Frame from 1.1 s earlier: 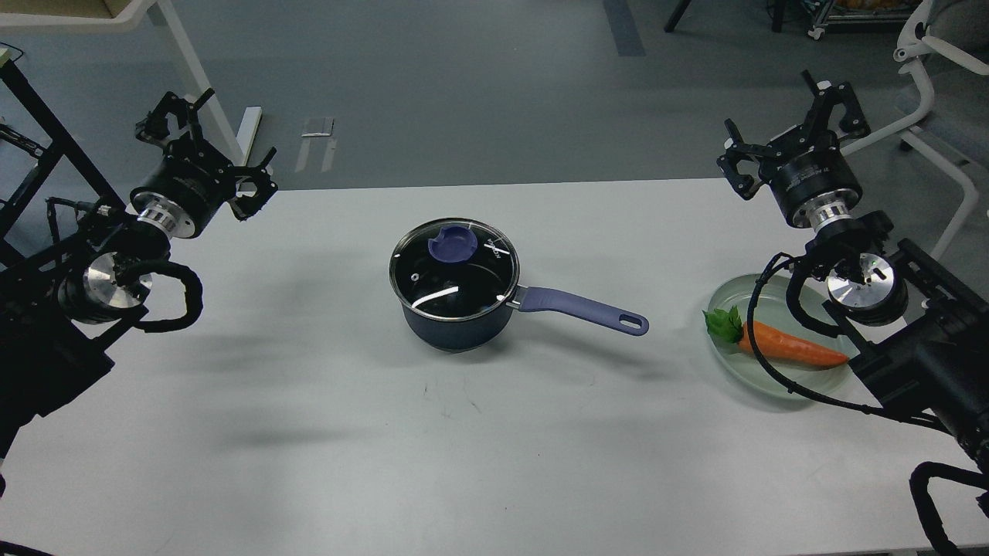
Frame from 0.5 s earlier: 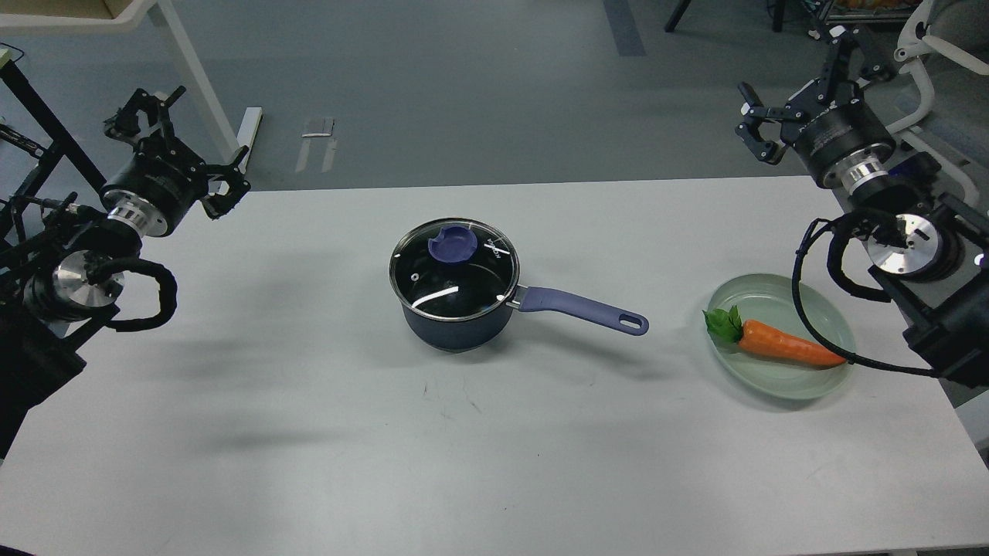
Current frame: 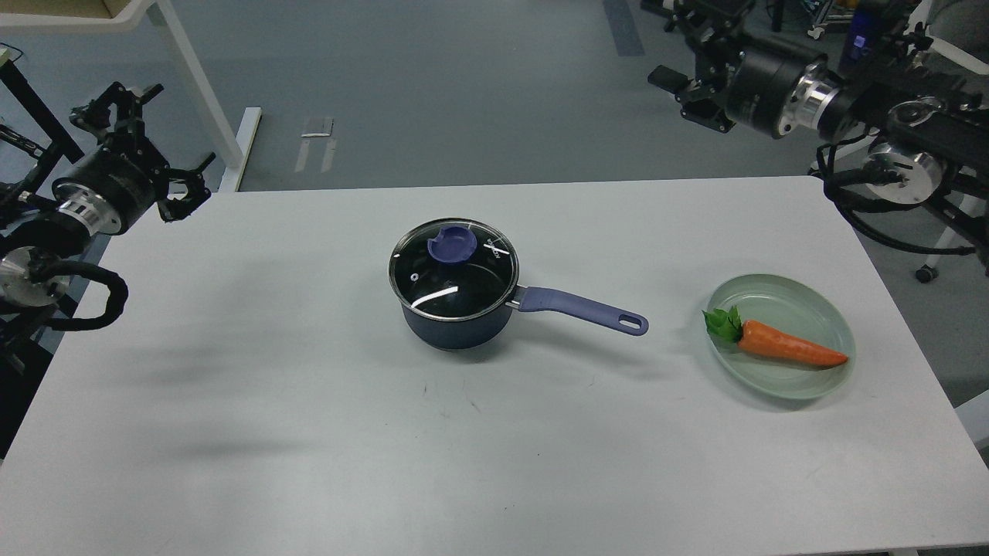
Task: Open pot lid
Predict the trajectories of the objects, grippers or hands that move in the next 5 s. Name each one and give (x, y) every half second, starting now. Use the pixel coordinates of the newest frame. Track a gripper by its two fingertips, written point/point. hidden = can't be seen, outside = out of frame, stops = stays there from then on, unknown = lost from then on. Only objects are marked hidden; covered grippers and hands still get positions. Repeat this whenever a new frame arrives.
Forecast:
glass lid with blue knob: (454, 269) (454, 269) (454, 269) (456, 266) (464, 256) (462, 258) (451, 264) (448, 265) (447, 265) (445, 256) (396, 257)
robot's left gripper: (153, 89)/(203, 150) (127, 80)/(179, 143) (107, 53)/(164, 119) (126, 54)/(184, 118) (131, 31)/(187, 98) (334, 24)/(326, 81) (491, 188)/(449, 175) (483, 245)/(447, 209) (469, 250)/(435, 214) (461, 246)/(445, 230) (430, 196)/(414, 179)
robot's right gripper: (637, 6)/(646, 73) (532, 229)/(574, 199) (556, 307)/(578, 272) (569, 322)/(584, 299) (573, 313)/(579, 302) (571, 312)/(577, 301) (563, 318)/(569, 307) stops

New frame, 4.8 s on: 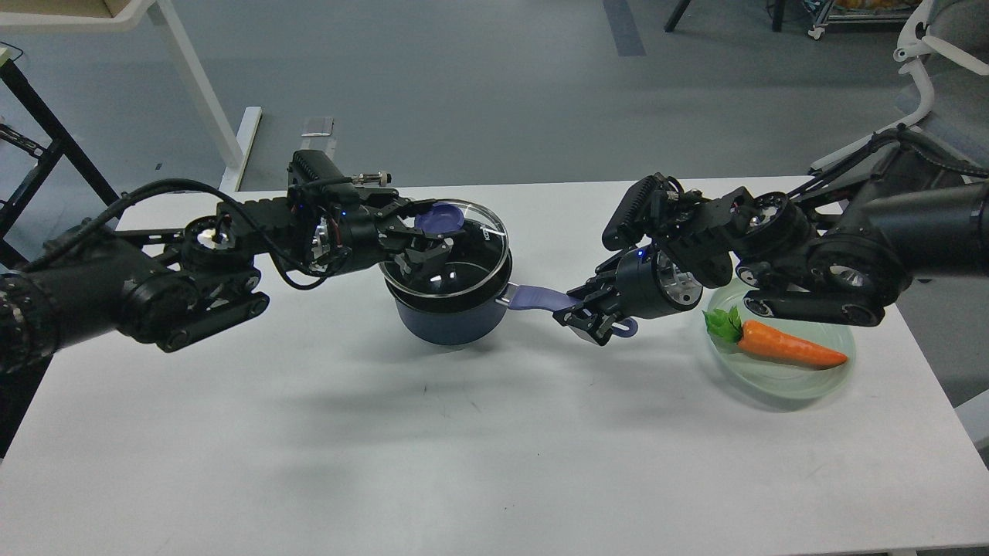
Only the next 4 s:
glass lid with blue knob: (443, 249) (286, 276) (228, 307) (222, 318) (213, 315) stops
robot's left gripper: (456, 227)/(440, 211) (295, 204)/(277, 188) (234, 305)/(214, 291) (232, 311)/(190, 287) (209, 253)/(152, 240) (147, 98)/(104, 128) (143, 25)/(160, 88) (162, 31)/(199, 94) (165, 77)/(219, 129)
robot's right gripper: (561, 315)/(567, 304) (559, 317)/(565, 305) (556, 316)/(562, 305) (556, 319)/(562, 307) (549, 324)/(568, 292) (532, 219)/(573, 181) outside outside (876, 12)/(799, 65)

